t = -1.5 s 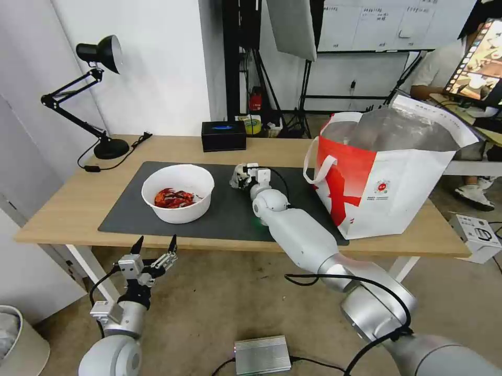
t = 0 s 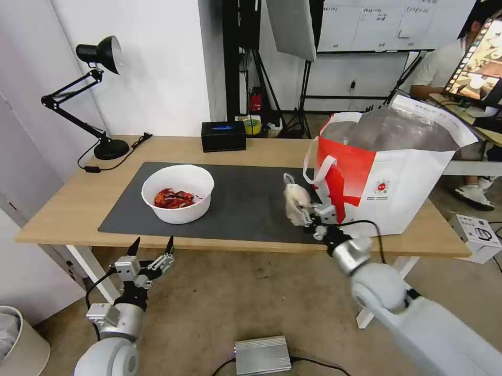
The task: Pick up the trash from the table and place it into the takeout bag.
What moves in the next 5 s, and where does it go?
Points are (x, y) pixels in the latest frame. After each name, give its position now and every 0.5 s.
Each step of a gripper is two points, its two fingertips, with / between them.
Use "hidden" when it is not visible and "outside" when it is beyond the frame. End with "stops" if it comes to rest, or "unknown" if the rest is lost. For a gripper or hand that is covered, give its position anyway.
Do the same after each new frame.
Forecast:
crumpled plastic glove: (296, 202) (328, 185) (360, 168) (394, 142) (427, 115) (438, 105) (416, 122) (405, 129) (402, 133) stops
robot's right gripper: (296, 195)/(294, 196) (306, 202)/(304, 204) (359, 161)/(356, 161) (431, 111)/(428, 111) (458, 91)/(456, 91) (431, 102)/(429, 101) (412, 123)/(410, 121) (419, 129)/(403, 115) (422, 132)/(398, 111) (418, 130)/(398, 106) (416, 130)/(395, 105)

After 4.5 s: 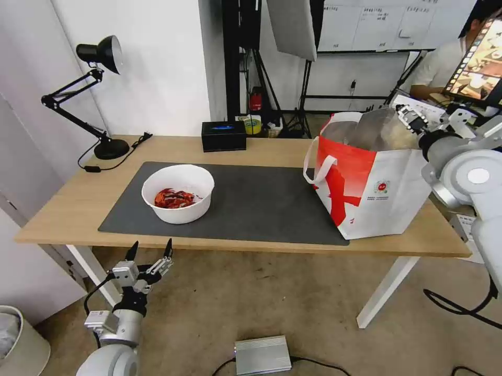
robot's left gripper: (136, 244)/(171, 240) (137, 243)/(171, 240) (139, 244)/(173, 240) (139, 244)/(173, 241) (137, 244)/(172, 241) (133, 244)/(168, 240) (135, 245)/(170, 242) (138, 244)/(173, 240) (141, 241)/(176, 239) (141, 239)/(175, 236) (128, 205)/(165, 202)
robot's right gripper: (418, 130)/(398, 106) (416, 130)/(395, 105) (416, 132)/(390, 110) (416, 123)/(389, 103) (408, 105)/(370, 104) (380, 142)/(340, 153) (372, 197)/(334, 202) (365, 230)/(327, 231) (361, 237)/(322, 237) stops

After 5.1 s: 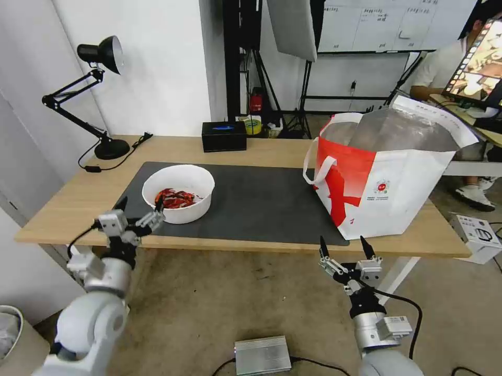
white bowl of crayfish shells: (178, 193) (178, 193) (178, 193) (178, 193) (177, 194) (176, 195) (179, 199) (184, 204) (195, 211) (209, 219) (243, 215)
robot's left gripper: (125, 199)/(162, 196) (124, 177)/(160, 176) (133, 166)/(165, 170) (141, 175)/(170, 179) (142, 180)/(170, 184) (155, 183)/(168, 184) (163, 184)/(163, 184) (164, 190)/(164, 190) (162, 197)/(162, 197) (180, 198)/(180, 198) (212, 191)/(212, 191)

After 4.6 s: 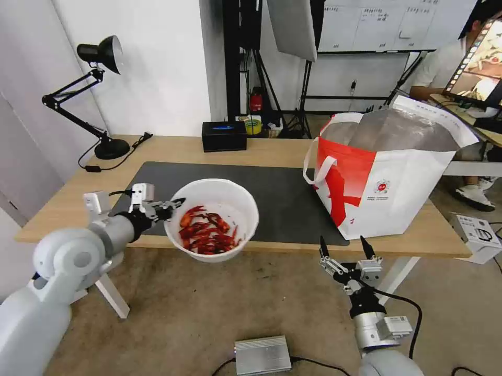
white bowl of crayfish shells: (212, 220) (250, 214) (282, 206) (318, 194) (367, 185) (399, 168) (420, 145) (441, 123) (414, 123) (388, 122) (367, 124)
robot's left gripper: (186, 198)/(186, 198) (219, 191)/(219, 191) (254, 175)/(254, 175) (281, 157)/(282, 157) (331, 142)/(332, 142) (368, 130)/(368, 130) (410, 105)/(410, 105) (396, 92)/(396, 92) (364, 78)/(364, 78) (338, 88)/(338, 88) (325, 110)/(325, 110)

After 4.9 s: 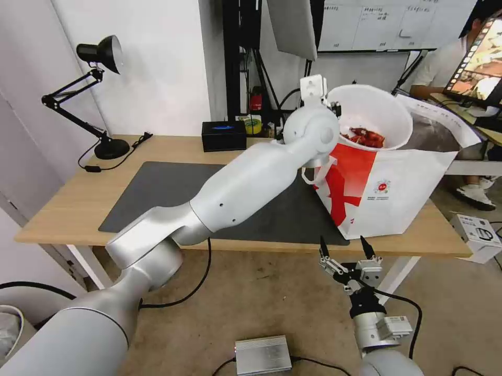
robot's left gripper: (325, 108)/(326, 108) (329, 111)/(329, 111) (326, 113)/(347, 112) (314, 105)/(353, 107) (258, 113)/(292, 122) (187, 146)/(221, 155) (152, 172)/(189, 179) (151, 213)/(189, 220) (152, 225)/(190, 229) stops

